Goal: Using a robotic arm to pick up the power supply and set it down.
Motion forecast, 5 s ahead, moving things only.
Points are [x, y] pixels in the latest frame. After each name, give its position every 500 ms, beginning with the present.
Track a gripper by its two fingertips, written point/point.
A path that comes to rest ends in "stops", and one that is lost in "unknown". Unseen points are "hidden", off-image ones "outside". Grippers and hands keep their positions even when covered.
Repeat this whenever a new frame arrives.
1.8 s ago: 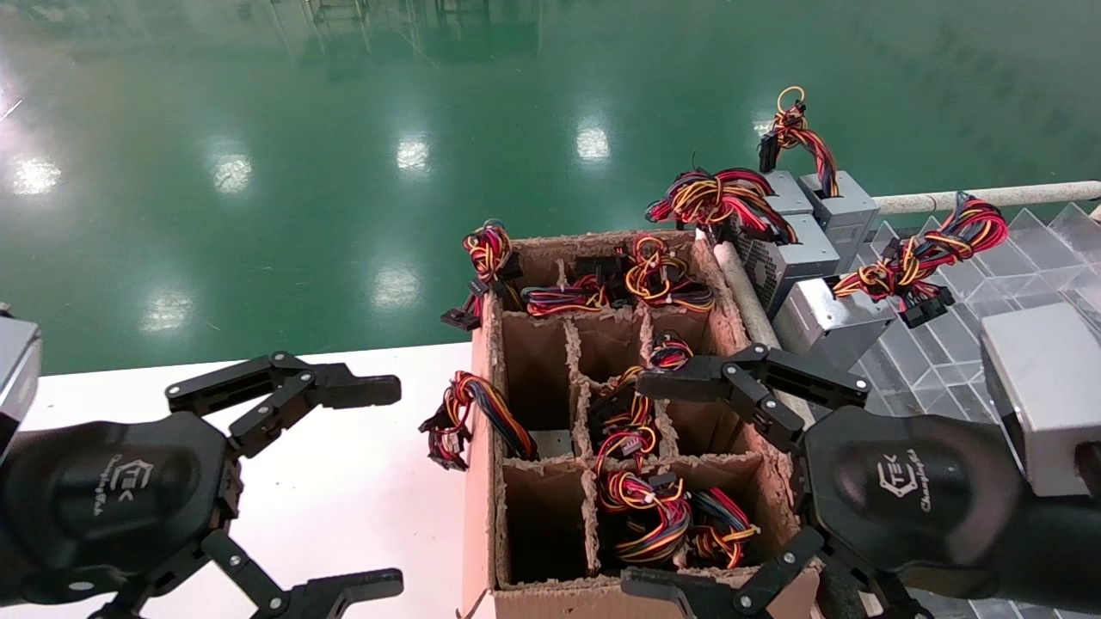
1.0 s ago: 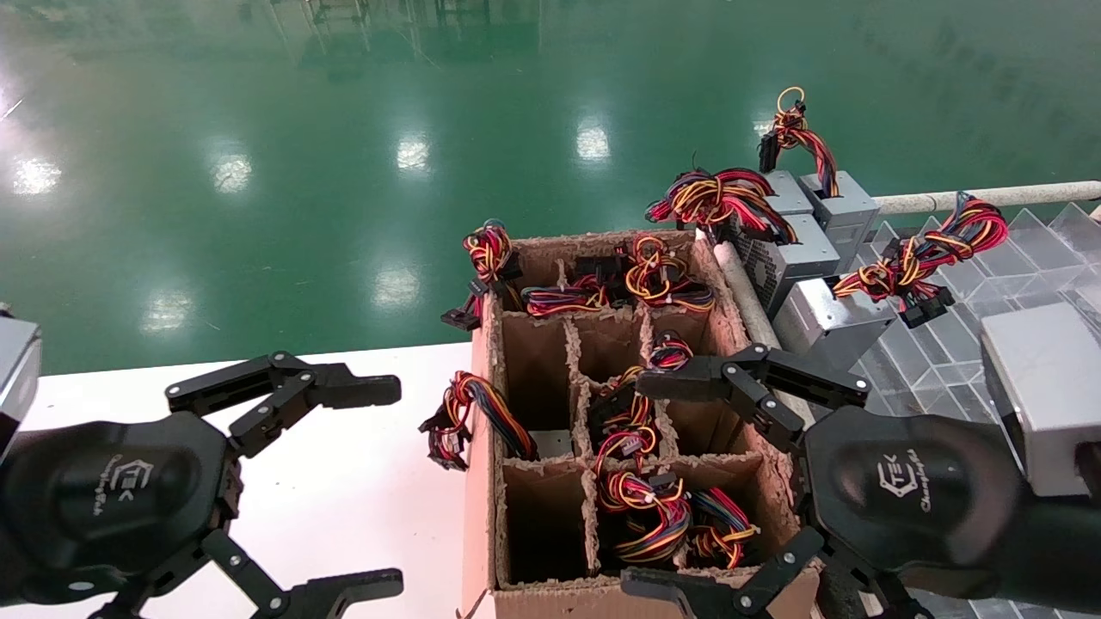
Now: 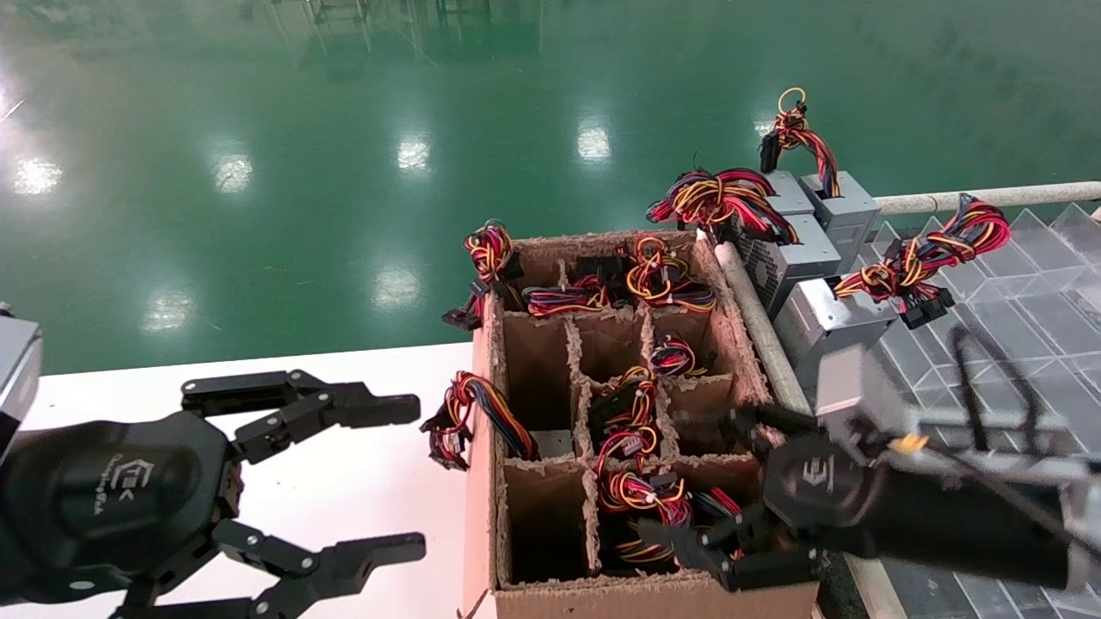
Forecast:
gray power supply with colored cables: [640, 536] [640, 536] [639, 536] [637, 527] [635, 515] [652, 444] [714, 336] [804, 214] [887, 191] [965, 234] [938, 242]
robot's left gripper: [413, 558]/[412, 414] [428, 515]/[427, 446] [432, 487]/[431, 470] stops
robot's right gripper: [662, 517]/[686, 430] [665, 540]/[687, 467] [662, 540]/[677, 492] [657, 516]/[663, 499] [659, 453]/[661, 445] [697, 311]/[699, 302] [759, 103]/[764, 91] outside outside [1051, 71]/[1056, 63] [985, 140]/[989, 133]

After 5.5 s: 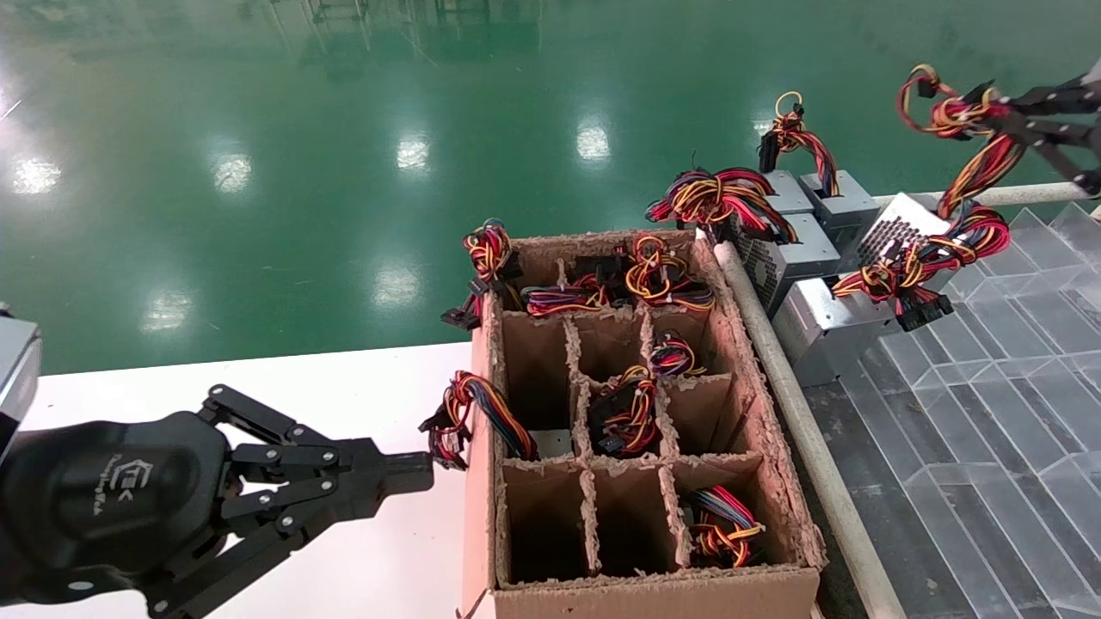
gray power supply with colored cables: [912, 249] [886, 265] [864, 269] [855, 273] stops
robot's left gripper: [432, 483]/[432, 474] [432, 483]/[432, 474] [432, 483]/[432, 474] [432, 483]/[432, 474] [432, 483]/[432, 474] [432, 483]/[432, 474] [432, 483]/[432, 474] [432, 489]/[431, 469] [427, 519]/[426, 443] [410, 562]/[410, 411] [398, 582]/[400, 399]
robot's right gripper: [1010, 122]/[1015, 115] [958, 141]/[963, 135] [899, 157]/[903, 150] [885, 177]/[888, 170] [879, 171]/[886, 157] [863, 153]/[885, 107] [798, 207]/[832, 134] [735, 288]/[767, 202] [686, 385]/[710, 283] [659, 524]/[670, 384] [658, 585]/[662, 423]

